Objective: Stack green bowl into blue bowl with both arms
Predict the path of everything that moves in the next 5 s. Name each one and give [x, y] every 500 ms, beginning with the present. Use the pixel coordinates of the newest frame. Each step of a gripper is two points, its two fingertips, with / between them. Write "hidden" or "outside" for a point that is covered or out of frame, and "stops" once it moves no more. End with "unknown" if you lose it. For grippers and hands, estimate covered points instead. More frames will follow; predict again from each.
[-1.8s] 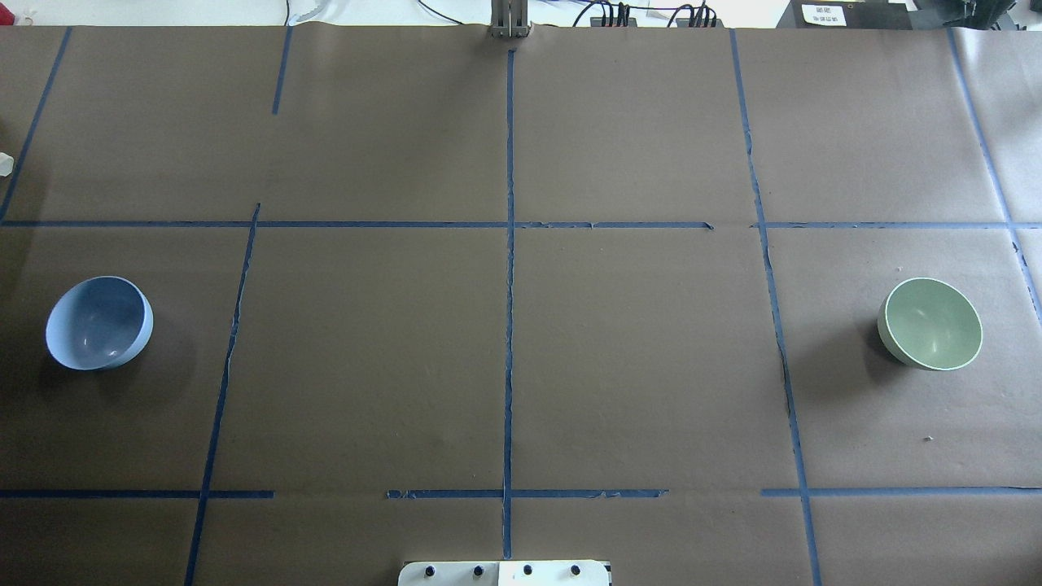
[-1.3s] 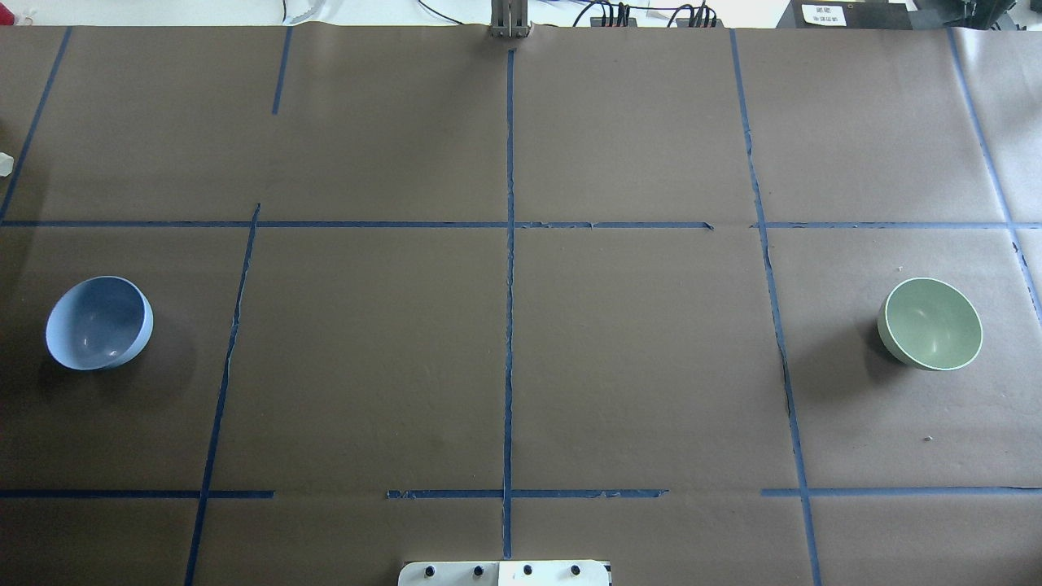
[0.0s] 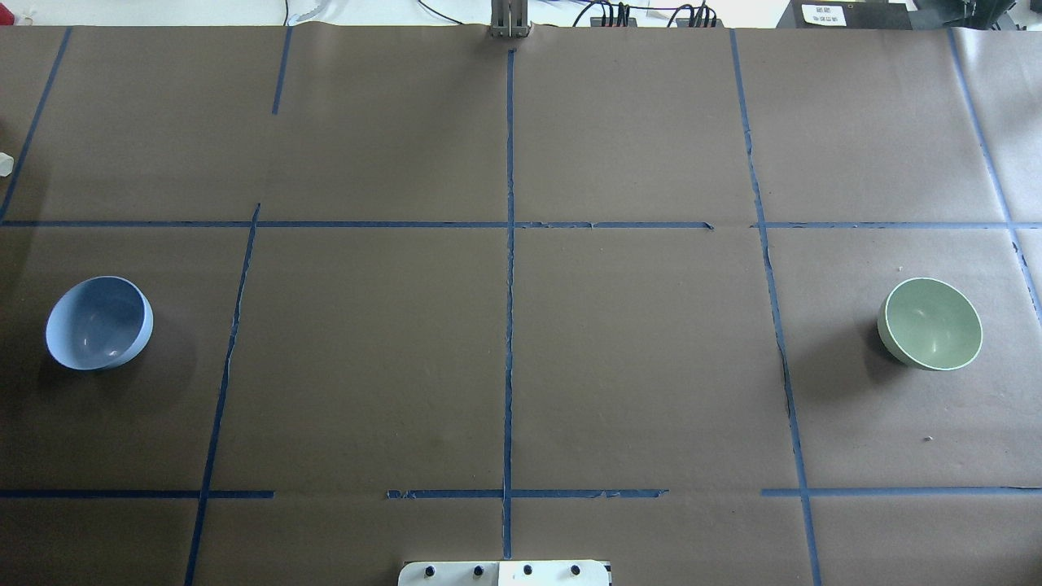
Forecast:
blue bowl: [99, 322] [99, 322] [99, 322] [99, 322] [99, 322] [105, 323] [191, 307] [326, 279] [432, 269] [486, 293] [502, 304]
robot's left gripper: outside outside outside/[33, 298] [19, 333]/[71, 327] [38, 342]/[74, 338] [61, 339]/[64, 339] [104, 301]/[107, 300] [255, 248]/[258, 247] [401, 303]/[404, 301] [457, 319]/[460, 318] [456, 329]/[469, 323]

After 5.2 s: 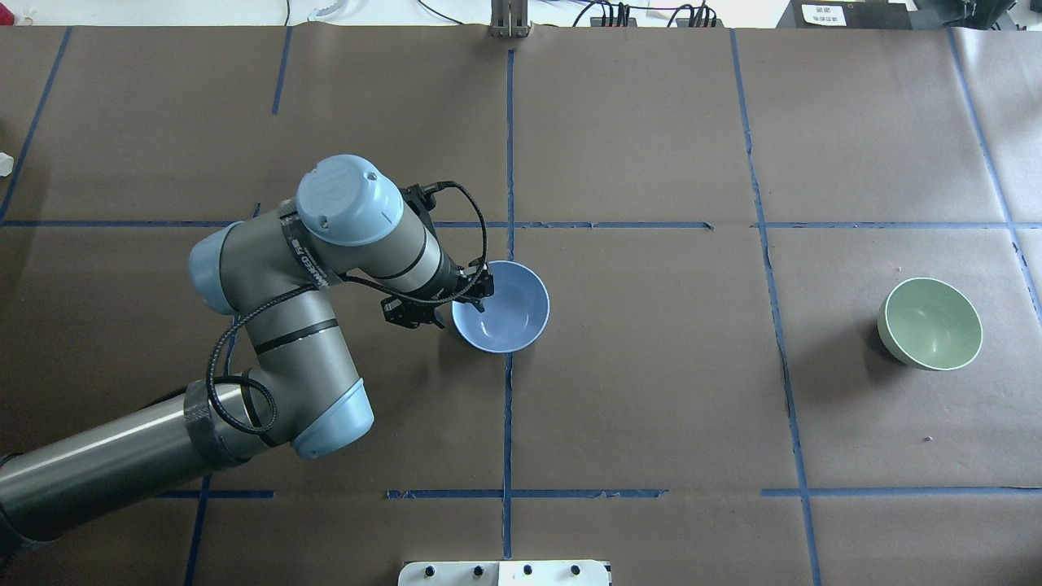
green bowl: [930, 324] [930, 324] [930, 324] [930, 324] [930, 324] [900, 296] [837, 237] [740, 201] [647, 219] [562, 264] [505, 294]
robot's left gripper: [439, 313]/[477, 297] [382, 250]/[442, 218] [302, 243]/[371, 220] [275, 239]/[344, 219] [273, 236]/[343, 216] [268, 230]/[338, 209] [229, 219]/[300, 200] [192, 233]/[262, 218] [85, 204]/[160, 207] [26, 207]/[102, 215] [20, 208]/[97, 216]
robot's right gripper: outside [1026, 229]/outside [981, 289]/[1035, 295] [951, 323]/[1005, 326] [945, 331]/[981, 332] [945, 322]/[947, 322] [883, 265]/[885, 266] [759, 216]/[761, 217] [640, 242]/[643, 243] [560, 299]/[563, 300] [544, 306]/[547, 307]

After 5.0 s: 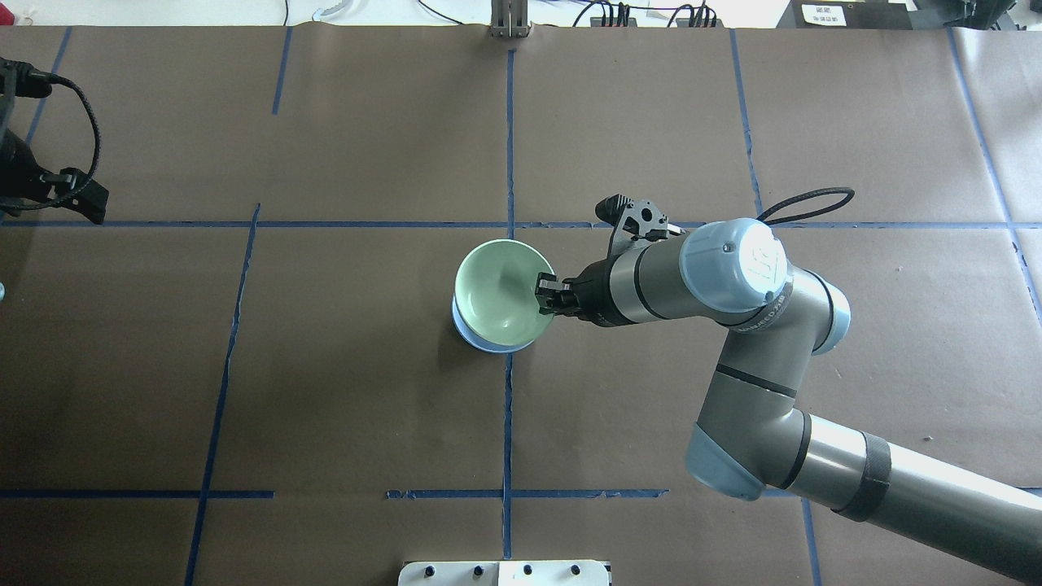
robot's left gripper: [21, 208]/[97, 216] [14, 205]/[91, 212] outside/[68, 208] outside/[5, 214] outside outside outside stops
robot's right gripper: [544, 306]/[547, 307] [527, 293]/[556, 303] [557, 243]/[613, 263] [698, 192]/[760, 192] [886, 201]/[944, 186] [1004, 241]/outside [1040, 240]/outside outside outside outside outside

